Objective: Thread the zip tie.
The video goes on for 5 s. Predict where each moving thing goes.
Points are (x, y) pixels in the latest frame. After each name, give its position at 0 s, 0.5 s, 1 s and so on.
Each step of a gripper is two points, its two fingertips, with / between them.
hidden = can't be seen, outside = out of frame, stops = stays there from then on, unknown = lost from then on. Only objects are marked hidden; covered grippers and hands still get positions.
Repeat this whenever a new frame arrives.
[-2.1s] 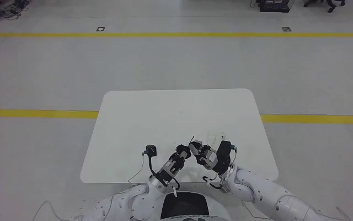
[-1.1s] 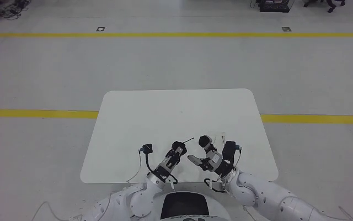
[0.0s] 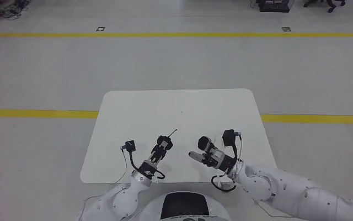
black zip tie: (169, 136) (168, 136) (169, 137) (170, 137) (170, 138) (170, 138) (170, 139) (174, 140) (190, 137) (189, 131) (187, 131)
robot's left gripper: (168, 138)/(168, 138) (166, 138)/(166, 138) (168, 138)/(168, 138) (168, 138)/(168, 138) (169, 139)/(169, 139) (168, 140)/(168, 140) (169, 141)/(169, 141) (174, 141)/(174, 141) (188, 140)/(188, 140) (187, 133)/(187, 133) (187, 134)/(187, 134)
robot's right gripper: (190, 154)/(200, 140) (187, 154)/(197, 142) (185, 156)/(195, 145) (185, 153)/(195, 145) (189, 148)/(197, 144) (203, 141)/(203, 143) (222, 141)/(211, 144) (222, 142)/(209, 147) (221, 132)/(199, 146) (223, 124)/(198, 144) (216, 123)/(190, 145)

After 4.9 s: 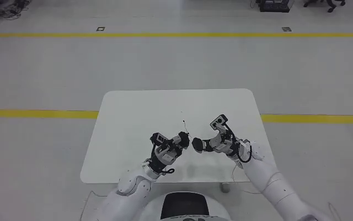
black zip tie: (187, 131) (186, 132) (188, 134) (188, 135) (189, 136) (189, 137) stops
robot's right gripper: (218, 122)/(192, 144) (202, 128)/(188, 141) (196, 133)/(189, 139) (193, 135)/(190, 138) (192, 137)/(192, 137) (193, 137)/(193, 137) stops

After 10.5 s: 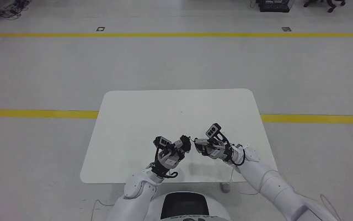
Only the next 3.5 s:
robot's right gripper: (194, 141)/(194, 141) (194, 141)/(193, 142) (194, 142)/(194, 142) (198, 142)/(198, 142) (210, 131)/(203, 138) (228, 120)/(206, 138) stops

